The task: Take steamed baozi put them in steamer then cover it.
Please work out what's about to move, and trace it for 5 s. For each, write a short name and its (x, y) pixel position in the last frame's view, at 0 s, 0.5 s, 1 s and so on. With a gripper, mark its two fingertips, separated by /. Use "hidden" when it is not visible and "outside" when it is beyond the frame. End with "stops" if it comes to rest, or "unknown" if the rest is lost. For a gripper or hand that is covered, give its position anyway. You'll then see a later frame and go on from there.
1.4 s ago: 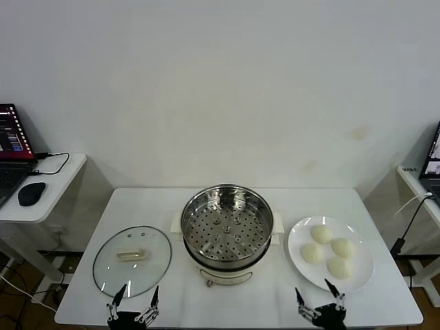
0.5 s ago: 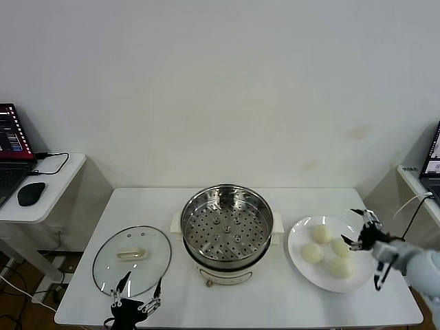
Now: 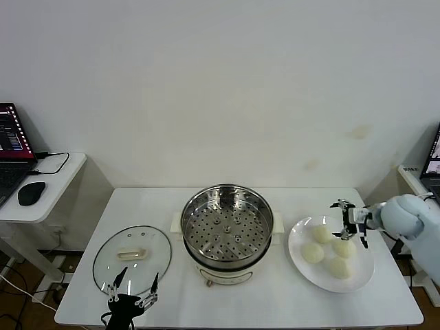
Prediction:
white baozi: (322, 234) (322, 234) (322, 234) (321, 233) (324, 229) (319, 216) (280, 202) (241, 188) (229, 198) (224, 205) (221, 205)
robot's left gripper: (127, 266)/(158, 272) (125, 266)/(155, 272) (123, 267)/(154, 274) (121, 267)/(152, 273) (119, 268)/(150, 274) (119, 266)/(149, 270) (115, 264)/(145, 266) (113, 263)/(143, 263) (110, 261)/(140, 261) stops
robot's right gripper: (332, 209)/(334, 234) (336, 221)/(340, 245) (327, 222)/(331, 245) (322, 224)/(325, 243) (325, 224)/(328, 239) (323, 202)/(326, 218) (281, 166)/(286, 183) (236, 183)/(246, 197) (223, 195)/(237, 204) (218, 202)/(234, 208) (219, 193)/(243, 203)

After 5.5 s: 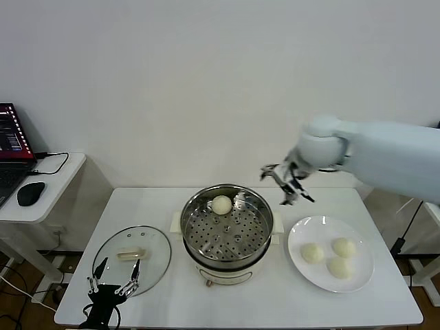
white baozi: (312, 252) (312, 252) (312, 252) (312, 252) (312, 250) (313, 238) (313, 226) (292, 221) (255, 220) (219, 218) (204, 225)
robot's right gripper: (270, 183)/(286, 207) (318, 213)/(328, 240) (326, 231)/(335, 258) (321, 238)/(329, 263) (314, 242)/(321, 266) (312, 244)/(317, 262) (315, 230)/(319, 246) (295, 180)/(298, 198) (244, 183)/(247, 201) (209, 204)/(212, 222) (205, 215)/(207, 234)

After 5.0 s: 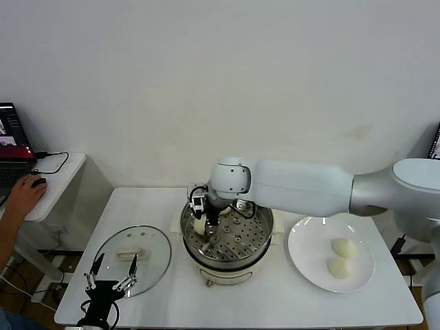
white baozi: (340, 267) (340, 267) (340, 267) (340, 267) (340, 267) (340, 267) (340, 265) (322, 241) (299, 211) (276, 200) (254, 219)
robot's right gripper: (205, 215)/(207, 234) (216, 202)/(219, 228) (275, 203)/(283, 230) (329, 226)/(339, 254) (343, 247)/(353, 275) (339, 254)/(348, 280) (338, 256)/(344, 278) (336, 251)/(341, 268) (314, 203)/(318, 220) (258, 191)/(266, 209) (228, 220)/(242, 235)

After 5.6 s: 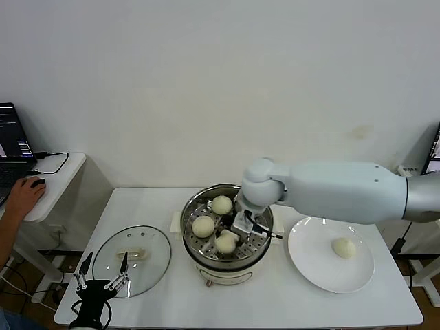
white baozi: (344, 247) (344, 247) (344, 247) (344, 247) (344, 247) (344, 247) (344, 247) (345, 244) (347, 241) (342, 220) (296, 194)
robot's left gripper: (93, 251)/(127, 251) (94, 251)/(128, 251) (97, 247)/(130, 249) (101, 246)/(134, 248) (100, 246)/(133, 249) (98, 247)/(131, 249) (98, 247)/(131, 249) (98, 247)/(131, 249) (98, 247)/(131, 249) (99, 245)/(132, 248) (102, 244)/(134, 247)
robot's right gripper: (219, 239)/(237, 248) (214, 238)/(241, 249) (245, 205)/(268, 224) (312, 199)/(327, 224) (348, 216)/(357, 241) (356, 231)/(363, 256) (350, 236)/(355, 260) (346, 237)/(349, 258) (347, 239)/(349, 255) (342, 214)/(345, 230) (298, 186)/(299, 204)

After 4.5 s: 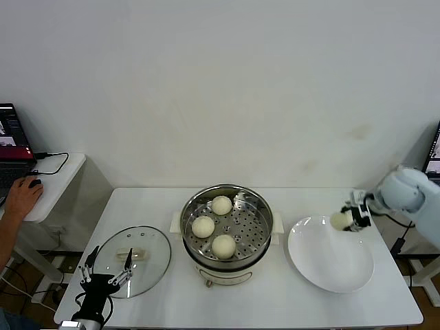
white baozi: (342, 220) (296, 194) (252, 205) (248, 216) (245, 222) stops
robot's left gripper: (99, 245)/(132, 248) (102, 244)/(134, 247) (100, 245)/(132, 246) (98, 245)/(131, 246) (98, 245)/(131, 246) (98, 246)/(130, 247) (99, 246)/(131, 248) (100, 249)/(132, 250) (102, 248)/(134, 248) (95, 256)/(123, 268) (107, 257)/(122, 273)
robot's right gripper: (342, 214)/(345, 230) (298, 186)/(299, 204) (256, 197)/(257, 216) (249, 210)/(250, 228) (248, 214)/(249, 231) (247, 203)/(248, 228) (256, 194)/(253, 221) (262, 175)/(247, 199) (314, 194)/(287, 206) (368, 228)/(337, 230) (384, 249)/(352, 247)

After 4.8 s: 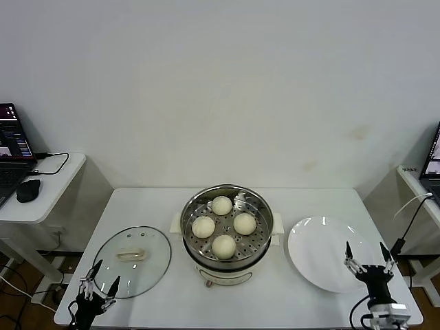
glass lid with cream handle: (132, 262) (132, 262) (132, 262) (132, 262) (132, 260) (132, 259) (126, 257) (119, 254) (104, 237) (122, 220) (161, 214)
robot's left gripper: (102, 259)/(120, 275) (112, 251)/(123, 268) (119, 238)/(127, 255) (123, 230)/(130, 246) (124, 230)/(130, 244) (128, 236)/(130, 241) (128, 238)/(128, 239) (117, 230)/(118, 231) (98, 213)/(99, 215) (113, 188)/(114, 190) (158, 184)/(159, 186)
robot's right gripper: (380, 242)/(348, 240) (389, 258)/(356, 254) (394, 264)/(361, 259) (394, 267)/(361, 262) (391, 267)/(358, 263) (389, 267)/(356, 263) (386, 268)/(354, 265) (383, 265)/(351, 262) (379, 262)/(347, 260) (377, 262)/(345, 261) (370, 265)/(339, 264)

